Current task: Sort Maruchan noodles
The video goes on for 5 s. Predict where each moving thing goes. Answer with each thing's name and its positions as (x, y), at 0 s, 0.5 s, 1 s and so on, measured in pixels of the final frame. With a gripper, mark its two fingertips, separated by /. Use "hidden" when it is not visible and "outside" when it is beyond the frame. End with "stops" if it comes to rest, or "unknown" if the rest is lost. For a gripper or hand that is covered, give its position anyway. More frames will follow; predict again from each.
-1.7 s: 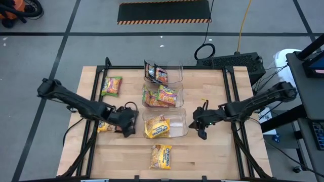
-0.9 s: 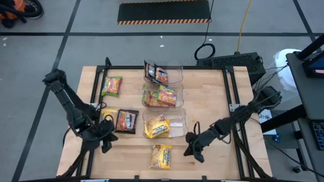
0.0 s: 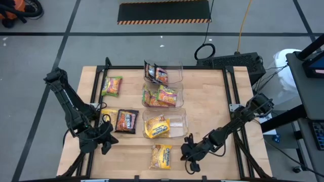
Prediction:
yellow Maruchan noodle packet: (161, 157) (161, 157) (161, 157) (161, 157) (161, 157) (160, 156) (160, 156) (159, 156) (159, 156) stops
robot's left gripper: (118, 142)/(119, 143) (118, 142)/(118, 143) (116, 144)/(116, 145) (114, 147)/(114, 147) (112, 150)/(111, 151) (111, 151)/(111, 151) (111, 151)/(111, 152) (111, 151)/(111, 152) (111, 151)/(111, 152) (111, 154)/(111, 154) (118, 158)/(118, 159)
robot's right gripper: (181, 160)/(181, 160) (174, 166)/(174, 164) (169, 161)/(169, 158) (167, 167)/(166, 164) (168, 170)/(167, 166) (171, 171)/(171, 167) (169, 167)/(168, 164) (166, 168)/(166, 164) (166, 168)/(165, 164) (162, 163)/(162, 163) (162, 166)/(162, 166)

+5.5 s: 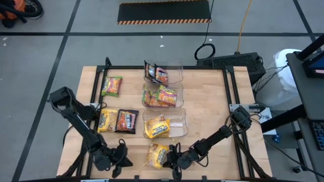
robot's left gripper: (132, 166)/(132, 167) (136, 165)/(136, 166) (140, 163)/(140, 164) (142, 166)/(142, 167) (142, 165)/(142, 166) (144, 165)/(144, 166) (145, 163)/(145, 164) (144, 165)/(144, 165) (142, 168)/(142, 169) (143, 163)/(144, 165) (144, 163)/(144, 166)

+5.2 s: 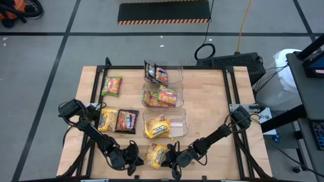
yellow Maruchan noodle packet: (156, 155) (156, 155) (157, 155) (156, 156) (155, 157) (154, 158) (154, 158) (157, 158) (161, 159) (162, 157) (166, 148)
robot's left gripper: (143, 163)/(144, 165) (144, 162)/(144, 164) (144, 163)/(145, 165) (147, 165)/(148, 167) (147, 166)/(148, 167) (147, 168)/(147, 168) (148, 170)/(148, 170) (150, 169)/(150, 169) (155, 164)/(155, 164) (157, 160)/(157, 160) (153, 163)/(153, 163)
robot's right gripper: (160, 166)/(160, 166) (160, 166)/(160, 166) (160, 166)/(160, 166) (160, 166)/(160, 166) (160, 166)/(160, 166) (160, 166)/(160, 166) (160, 166)/(160, 166) (160, 166)/(160, 166) (162, 165)/(162, 165) (164, 160)/(164, 160) (168, 147)/(168, 147)

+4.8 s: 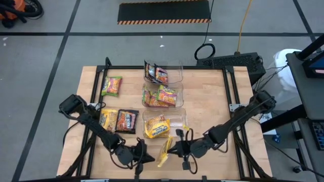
yellow Maruchan noodle packet: (165, 152) (167, 141) (170, 132) (177, 124) (179, 125) (181, 125) (185, 124) stops
robot's left gripper: (155, 161)/(155, 161) (148, 165)/(148, 165) (144, 168)/(144, 168) (144, 167)/(144, 167) (143, 168)/(143, 168) stops
robot's right gripper: (167, 152)/(167, 152) (169, 138)/(169, 138) (172, 127)/(172, 127) (180, 121)/(180, 121) (182, 124)/(182, 124) (188, 122)/(188, 122) (193, 121)/(193, 121) (194, 124)/(194, 124) (192, 121)/(192, 121) (192, 118)/(192, 118) (194, 122)/(194, 122)

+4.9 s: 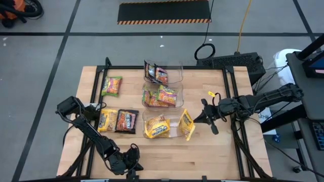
yellow Maruchan noodle packet: (186, 124) (187, 125) (184, 118) (180, 120) (180, 120) (180, 120) stops
robot's right gripper: (193, 121)/(193, 121) (194, 122)/(194, 122) (191, 113)/(191, 113) (187, 116)/(187, 116) (188, 116)/(188, 116) (187, 115)/(187, 115) (190, 125)/(190, 125) (189, 129)/(189, 129) (187, 131)/(187, 131) (187, 129)/(187, 129) (187, 130)/(186, 128)

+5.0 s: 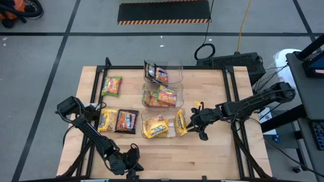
yellow Maruchan noodle packet: (180, 123) (175, 123) (171, 125) stops
robot's left gripper: (143, 171)/(143, 171) (143, 171)/(143, 171) (143, 171)/(143, 171) (144, 169)/(144, 169) (148, 161)/(148, 161) (131, 147)/(131, 147) (112, 152)/(112, 152) (96, 160)/(96, 160) (94, 158)/(94, 158) (104, 152)/(104, 152) (115, 152)/(115, 152)
robot's right gripper: (187, 130)/(186, 128) (184, 130)/(184, 127) (184, 130)/(183, 127) (184, 130)/(183, 127) (179, 127)/(178, 123) (176, 122)/(176, 118) (158, 126)/(158, 122) (137, 131)/(137, 128) (130, 135)/(130, 132) (133, 135)/(132, 132) (139, 135)/(139, 131)

